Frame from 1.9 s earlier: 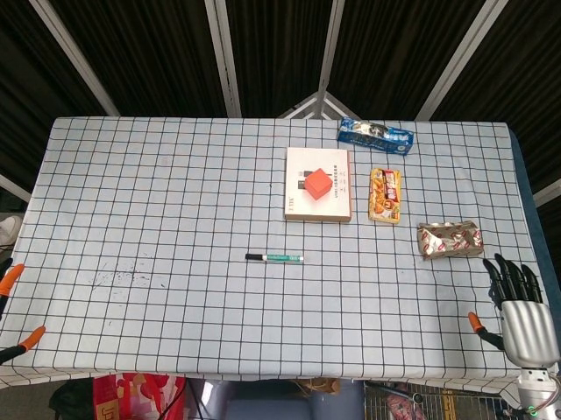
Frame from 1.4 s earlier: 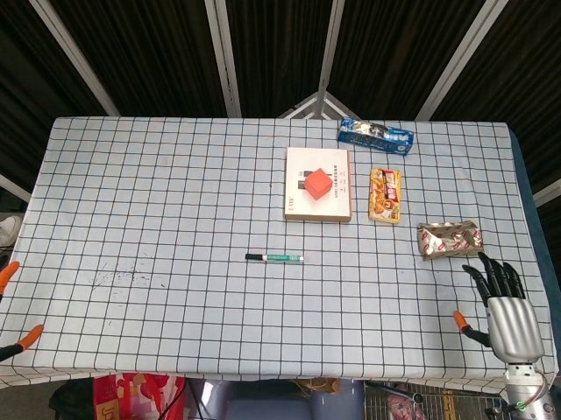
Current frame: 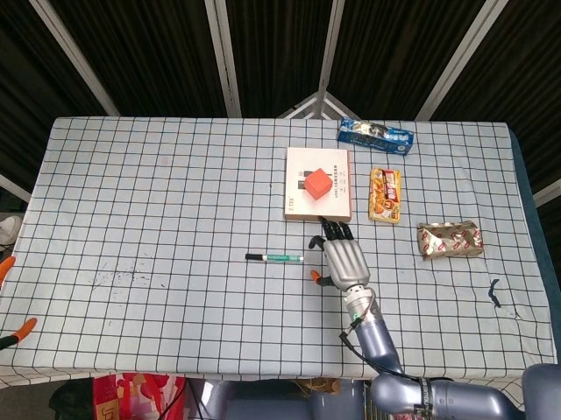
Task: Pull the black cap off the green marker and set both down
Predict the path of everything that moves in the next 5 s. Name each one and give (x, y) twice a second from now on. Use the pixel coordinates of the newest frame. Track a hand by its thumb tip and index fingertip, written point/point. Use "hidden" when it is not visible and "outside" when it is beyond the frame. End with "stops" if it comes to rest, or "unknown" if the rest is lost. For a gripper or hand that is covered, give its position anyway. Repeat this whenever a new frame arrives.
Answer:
green marker: (281, 258) (281, 258) (281, 258) (281, 258) (281, 259) (281, 261) (281, 263) (287, 268) (284, 280) (272, 288) (267, 289)
black marker cap: (254, 256) (254, 256) (254, 256) (254, 256) (254, 257) (254, 258) (253, 260) (254, 266) (248, 279) (233, 289) (226, 289)
left robot hand: (36, 319)/(14, 257) (30, 316)/(9, 254) (26, 317)/(6, 255) (30, 316)/(10, 255) (34, 316)/(16, 255) (35, 316)/(17, 255) (39, 313)/(22, 253) (71, 306)/(58, 250) (127, 301)/(122, 254) (177, 299)/(177, 260) (205, 302)/(207, 270)
right robot hand: (312, 271)/(310, 247) (291, 268)/(288, 244) (283, 267)/(280, 245) (284, 267)/(282, 247) (286, 266)/(285, 251) (287, 265)/(287, 256) (287, 267)/(288, 258) (293, 274)/(295, 264) (291, 285)/(293, 274) (279, 295)/(280, 282) (273, 295)/(275, 283)

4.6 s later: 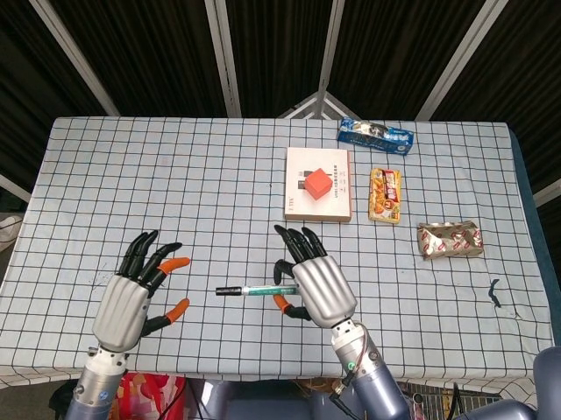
green marker: (269, 290) (266, 289) (263, 289) (262, 289) (265, 289) (266, 289) (265, 289) (278, 288) (289, 286) (290, 287) (295, 282)
black marker cap: (229, 291) (225, 289) (222, 289) (221, 289) (224, 287) (225, 286) (218, 284) (181, 279) (161, 277) (174, 257) (188, 254)
left robot hand: (188, 299)/(188, 261) (211, 303)/(214, 274) (215, 299)/(216, 278) (219, 295)/(219, 282) (224, 293)/(223, 284) (223, 291)/(221, 282) (215, 289)/(213, 280) (179, 285)/(176, 276) (158, 282)/(156, 273) (185, 271)/(185, 262) (167, 268)/(161, 239)
right robot hand: (275, 296)/(277, 283) (272, 295)/(274, 283) (269, 295)/(271, 283) (268, 296)/(270, 283) (271, 295)/(273, 283) (272, 295)/(274, 283) (274, 295)/(276, 283) (287, 293)/(289, 282) (296, 292)/(298, 281) (297, 293)/(300, 282) (302, 288)/(305, 278)

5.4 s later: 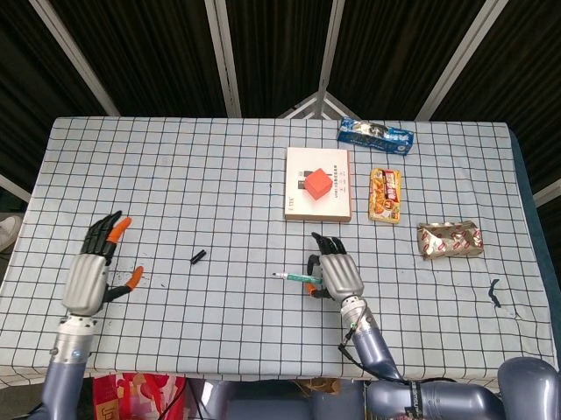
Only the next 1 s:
green marker: (300, 277) (307, 269) (308, 267)
left robot hand: (141, 268)/(130, 219) (98, 280)/(82, 231) (85, 285)/(68, 236)
right robot hand: (308, 283)/(309, 274) (319, 276)/(317, 248) (330, 275)/(331, 229)

